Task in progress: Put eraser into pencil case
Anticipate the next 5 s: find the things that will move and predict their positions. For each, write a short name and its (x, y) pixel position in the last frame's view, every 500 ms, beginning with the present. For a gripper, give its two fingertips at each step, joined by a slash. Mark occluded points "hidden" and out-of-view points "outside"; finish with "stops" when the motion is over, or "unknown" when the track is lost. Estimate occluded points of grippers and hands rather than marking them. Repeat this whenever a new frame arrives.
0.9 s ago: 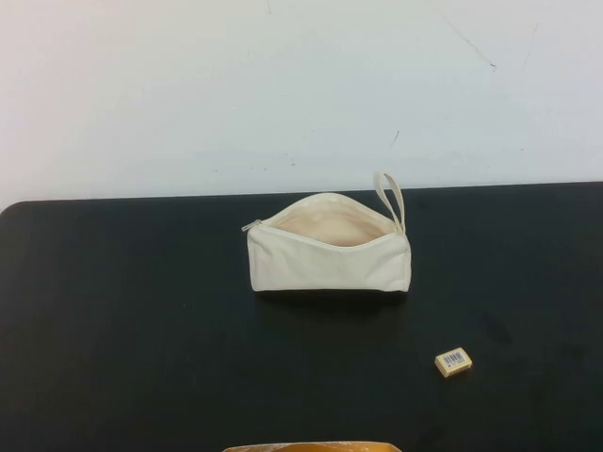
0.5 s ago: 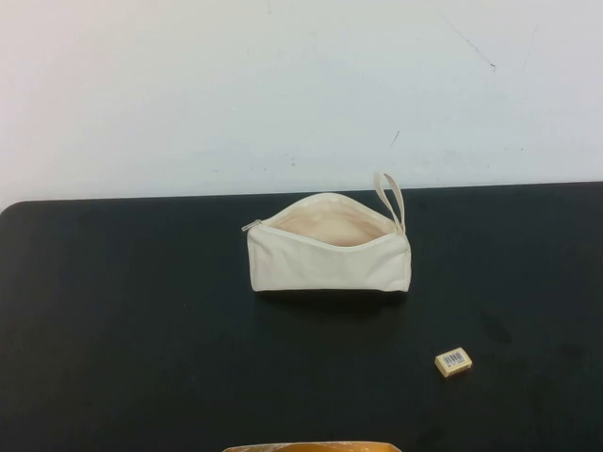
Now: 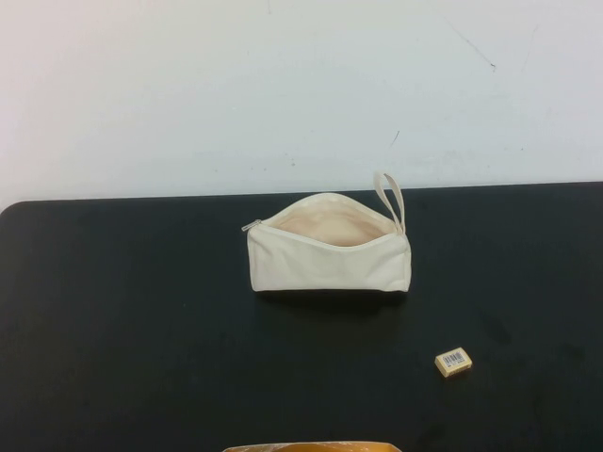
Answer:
small yellow eraser with barcode: (454, 363) (454, 363) (454, 363) (454, 363) (454, 363) (454, 363) (454, 363) (454, 362) (455, 362) (456, 361) (454, 349)
robot's right gripper: outside outside outside outside outside outside (583, 258)/(583, 258) (463, 337)/(467, 334) (428, 368)/(465, 343) (439, 368)/(475, 344) (442, 374)/(461, 359)

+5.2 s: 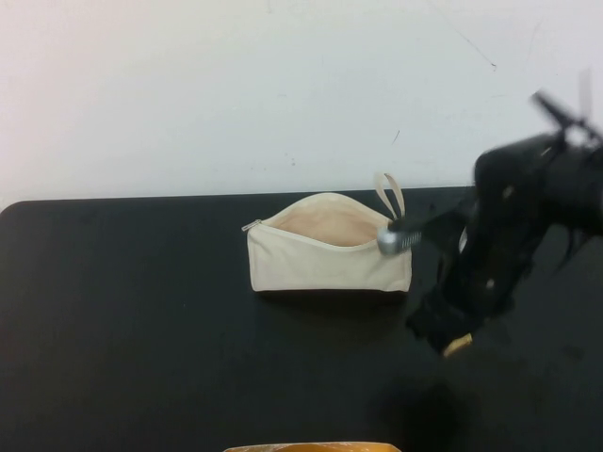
robot's right gripper: (437, 346)/(458, 332) (350, 215)/(373, 208) (325, 205)/(353, 199) (366, 113)/(368, 113) (553, 188)/(553, 188) outside outside outside outside outside outside

